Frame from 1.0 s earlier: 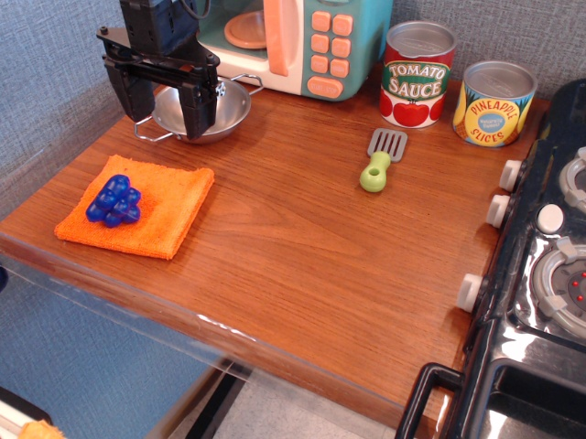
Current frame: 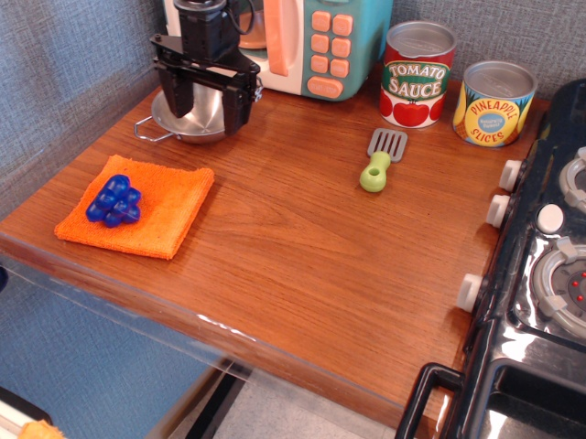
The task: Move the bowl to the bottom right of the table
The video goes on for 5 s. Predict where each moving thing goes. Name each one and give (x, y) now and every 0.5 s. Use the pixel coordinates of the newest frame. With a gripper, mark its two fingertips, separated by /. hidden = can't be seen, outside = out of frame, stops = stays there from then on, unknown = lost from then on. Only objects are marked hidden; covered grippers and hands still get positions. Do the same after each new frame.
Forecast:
silver metal bowl with handles: (201, 110) (196, 110) (188, 112) (179, 106) (162, 84) (224, 164) (276, 241) (299, 270) (319, 284) (321, 288) (321, 289)
black robot gripper: (181, 114)/(234, 131) (197, 123)/(239, 139) (207, 131)/(234, 145) (204, 115)/(219, 123) (186, 92)/(202, 101) (258, 178)/(273, 188) (307, 261)/(325, 273) (323, 284)/(344, 302) (337, 291)/(366, 316) (284, 243)/(338, 278) (191, 184)/(259, 211)

